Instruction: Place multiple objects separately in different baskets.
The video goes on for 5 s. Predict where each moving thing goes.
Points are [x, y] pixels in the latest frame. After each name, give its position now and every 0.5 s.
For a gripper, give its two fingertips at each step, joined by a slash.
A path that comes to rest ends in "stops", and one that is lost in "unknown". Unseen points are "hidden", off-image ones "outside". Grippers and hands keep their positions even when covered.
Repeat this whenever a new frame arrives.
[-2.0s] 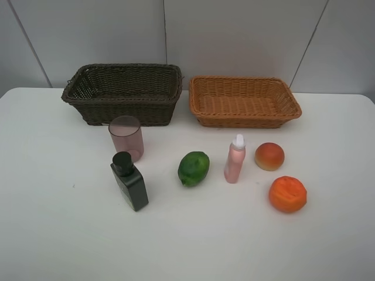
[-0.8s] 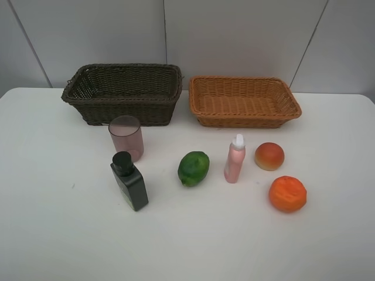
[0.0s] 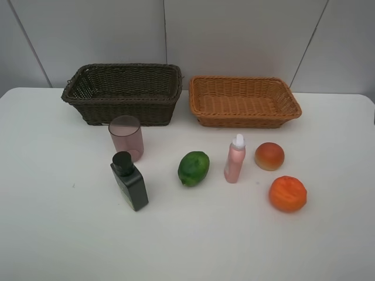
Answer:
red-yellow peach: [270, 156] [270, 156] [270, 156] [270, 156] [270, 156] [271, 157] [273, 157] [273, 157] [283, 139] [274, 91] [253, 87]
black robot gripper: outside [279, 132]/[328, 133] [259, 140]/[304, 143] [252, 145]/[294, 150] [251, 149]/[292, 155] [253, 153]/[289, 159] [257, 157]/[288, 160] [257, 157]/[288, 160] [265, 142]/[298, 139] [258, 95]/[289, 90] [239, 91]/[266, 86]

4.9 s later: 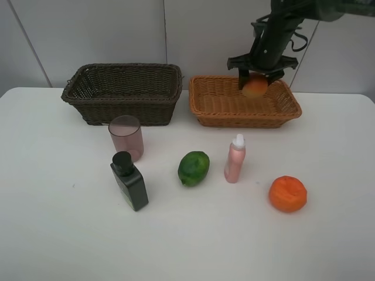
red-yellow peach: [254, 86] [247, 91] [243, 95] [243, 98] [243, 100] [243, 100] hidden hidden hidden hidden hidden
pink bottle with white cap: [235, 159] [235, 159] [235, 159] [235, 159] [235, 159] [235, 159] [235, 159] [235, 159] [235, 159] [236, 160] [235, 150]
black robot gripper: [241, 90]/[268, 85] [233, 94]/[262, 90] [226, 93]/[259, 89] [221, 85]/[258, 79] [216, 87]/[256, 80] [222, 111]/[268, 106] [220, 138]/[268, 136] [215, 155]/[261, 155] [219, 161]/[256, 160] [225, 163]/[250, 162] [227, 153]/[245, 150]

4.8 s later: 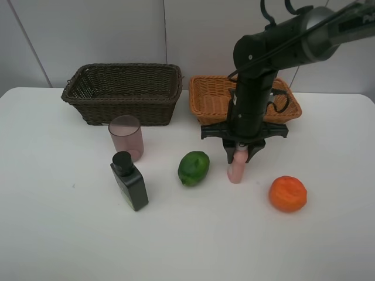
pink bottle with white cap: [238, 160] [232, 139] [226, 117] [194, 81] [153, 54] [138, 66] [139, 85] [142, 96] stops
black robot gripper: [230, 163]/[247, 163] [224, 141]/[243, 136] [217, 118]/[239, 108] [185, 81]/[207, 71] [145, 54]/[166, 48] [131, 67]/[149, 65] [127, 79]/[148, 77] [127, 84]/[156, 79] [139, 86]/[172, 77] [159, 107]/[196, 100] [177, 147]/[222, 145]

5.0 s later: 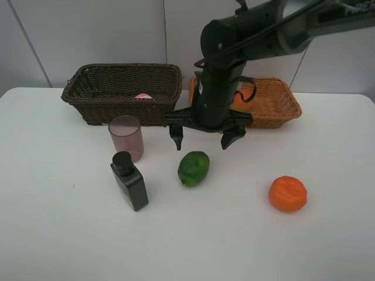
green lime: [193, 169] [193, 169] [193, 169] [193, 169] [196, 170] [199, 171] [199, 172] [202, 148] [211, 107] [226, 86] [242, 70]
black robot gripper: [179, 150]/[224, 149] [177, 154]/[221, 162] [178, 158]/[220, 168] [179, 162]/[221, 171] [182, 168]/[217, 175] [184, 173]/[212, 179] [184, 174]/[212, 179] [185, 157]/[217, 147] [192, 117]/[225, 101] [208, 93]/[239, 81] [226, 74]/[255, 68]

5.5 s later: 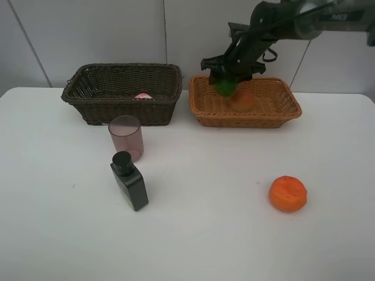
green lime: [226, 84] [218, 91] [213, 94] [209, 96] stops
orange tangerine: [288, 194] [288, 194] [288, 194] [288, 194] [288, 194] [288, 194] [288, 194] [288, 194] [288, 195] [288, 195] [291, 186]
black robot gripper: [211, 84]/[237, 82] [204, 91]/[231, 89] [223, 113]/[255, 108] [243, 135]/[279, 128] [256, 155]/[295, 149] [260, 172]/[302, 173] [264, 188]/[308, 196] [263, 191]/[308, 199] [264, 197]/[306, 203] [265, 200]/[305, 205] [269, 192]/[308, 196]

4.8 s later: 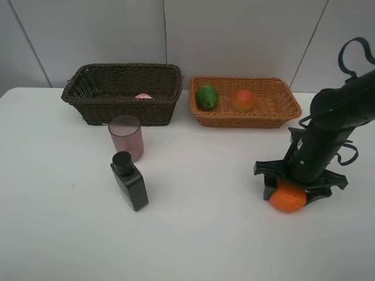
orange tangerine: [288, 195] [288, 159] [276, 107] [266, 85] [265, 94] [266, 97] [267, 101] [265, 103] [264, 105] stops
black robot gripper: [265, 200]/[305, 205] [266, 166]/[305, 168] [256, 114]/[292, 112] [249, 89]/[280, 87] [249, 98]/[279, 95] [264, 92]/[301, 91] [278, 87]/[324, 87] outside outside outside outside

